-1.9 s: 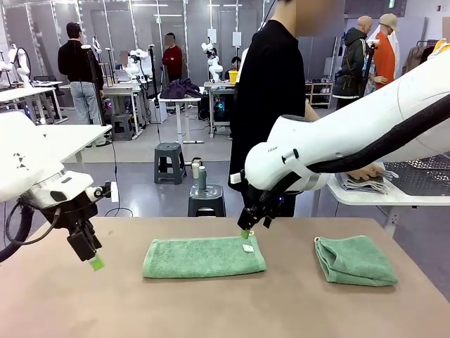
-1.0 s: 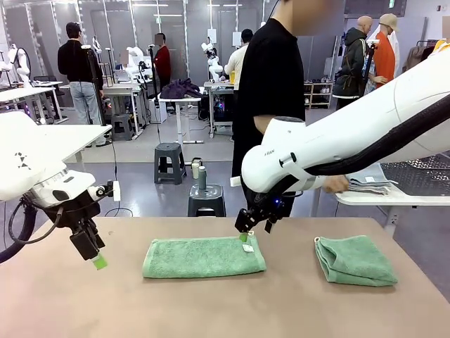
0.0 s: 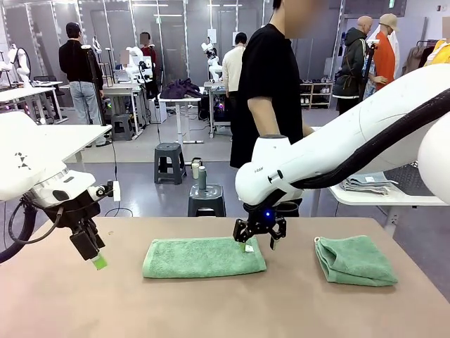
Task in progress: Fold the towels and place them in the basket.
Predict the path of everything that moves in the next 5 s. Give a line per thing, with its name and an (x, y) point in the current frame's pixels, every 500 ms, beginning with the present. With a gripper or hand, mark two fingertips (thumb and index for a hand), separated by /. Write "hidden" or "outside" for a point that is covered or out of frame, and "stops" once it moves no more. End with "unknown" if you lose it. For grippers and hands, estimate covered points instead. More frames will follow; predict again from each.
green towel with tag: (205, 257) (205, 257) (206, 257) (207, 257) (216, 256) (233, 254) (231, 251) (225, 253) (218, 254) stops
dark perforated basket: (428, 153) hidden hidden hidden hidden hidden (354, 144) (354, 144) hidden hidden hidden
hand on the left: outside outside (367, 183)/(368, 190) (366, 181)/(367, 189) (361, 180)/(359, 187) outside outside outside outside outside outside
robot's right gripper: (271, 249)/(243, 250) (270, 254)/(244, 255) (256, 257)/(254, 257) (256, 256)/(251, 256) (255, 256)/(253, 256) (273, 239)/(271, 239) (270, 223)/(268, 223) (242, 224)/(240, 225) (219, 235)/(217, 236) (218, 238)/(204, 243) (218, 235)/(200, 241)

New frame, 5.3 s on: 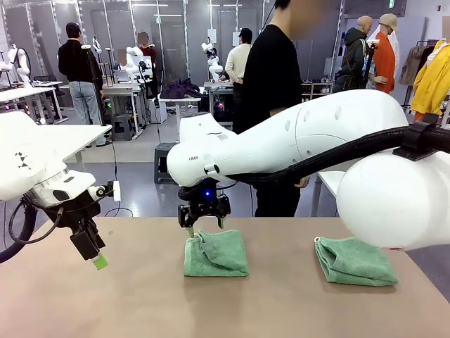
hand on the right: (296, 185)/(301, 187) (295, 195)/(292, 201) outside outside outside outside outside outside outside outside outside
robot's right gripper: (220, 228)/(193, 236) (219, 222)/(191, 229) (217, 224)/(190, 231) (217, 224)/(190, 231) (218, 216)/(189, 221) (252, 244)/(224, 241) (253, 254)/(230, 245) (250, 258)/(229, 245) (234, 253)/(230, 250) (228, 253)/(228, 252) (227, 252)/(225, 251)

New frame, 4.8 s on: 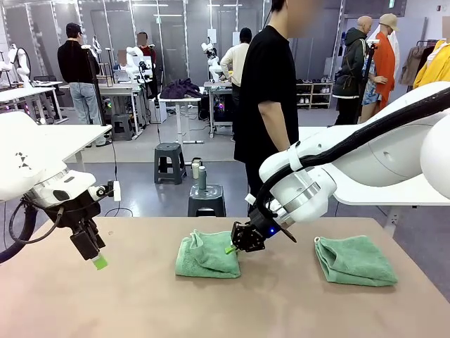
green towel with tag: (208, 256) (212, 251) (216, 246) (240, 236) (283, 223) (316, 218) (338, 227) (346, 247) (352, 254) stops
hand on the left: outside outside outside outside outside (276, 179)/(271, 185) (256, 188)/(251, 194) (238, 195)/(233, 201) (226, 196)/(221, 203) (238, 192)/(233, 197) (248, 188)/(242, 192)
hand on the right: outside outside outside outside outside (289, 161)/(288, 167) (282, 170)/(281, 175) (275, 177)/(276, 182) (275, 178)/(276, 184) (283, 179)/(283, 184) (291, 180)/(289, 185)
robot's right gripper: (228, 253)/(227, 252) (223, 250)/(222, 250) (227, 247)/(226, 246) (240, 211)/(239, 210) (282, 199)/(280, 199) (317, 192)/(315, 191) (341, 205)/(340, 204) (358, 235)/(357, 234) (379, 253)/(369, 252) (383, 252)/(369, 251) (390, 240)/(364, 238)

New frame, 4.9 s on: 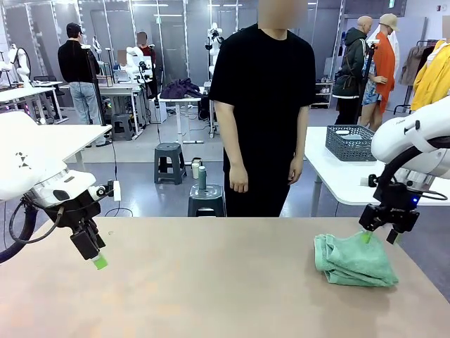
green towel with tag: (352, 256) (352, 256) (352, 256) (352, 256) (352, 256) (352, 256) (354, 256) (357, 252) (345, 218) (337, 182) (344, 132)
folded green towel: (355, 261) (355, 261) (355, 261) (355, 261) (355, 261) (355, 261) (356, 262) (360, 259) (347, 225) (338, 188) (346, 138)
hand on the left: (247, 188)/(242, 192) (250, 187)/(245, 191) (249, 197)/(243, 201) (247, 211)/(241, 215) (269, 212)/(263, 216) (299, 205)/(297, 216) (323, 232)/(315, 251) (342, 233)/(326, 247) (330, 204)/(322, 215) (325, 173)/(324, 182) (345, 135)/(342, 143)
hand on the right: (290, 179)/(288, 184) (294, 182)/(293, 188) (299, 188)/(297, 193) (298, 195)/(296, 201) (296, 194)/(295, 200) (293, 190)/(292, 196) (288, 181)/(287, 187) (291, 173)/(291, 179) (303, 169)/(305, 176) (316, 159)/(320, 165) (333, 121)/(341, 126)
robot's left gripper: (103, 266)/(103, 247) (103, 266)/(103, 247) (103, 266)/(103, 247) (103, 266)/(103, 247) (103, 266)/(103, 247) (86, 244)/(91, 227) (1, 225)/(25, 209) outside outside outside outside
robot's right gripper: (390, 243)/(364, 240) (389, 236)/(363, 235) (390, 238)/(363, 236) (390, 238)/(363, 236) (390, 237)/(363, 235) (399, 209)/(374, 211) (436, 196)/(419, 204) outside outside outside outside

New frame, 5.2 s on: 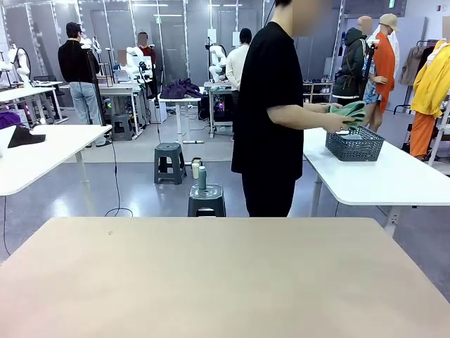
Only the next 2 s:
green towel with tag: (347, 113) (356, 137) stops
folded green towel: (349, 118) (355, 141) stops
hand on the left: (354, 120)/(349, 127) (295, 173)/(293, 178) (276, 191)/(280, 193) (302, 188)/(306, 190) (291, 195)/(289, 201)
hand on the right: (340, 106)/(349, 110) (342, 126)/(352, 125) (348, 123)/(354, 115) outside outside

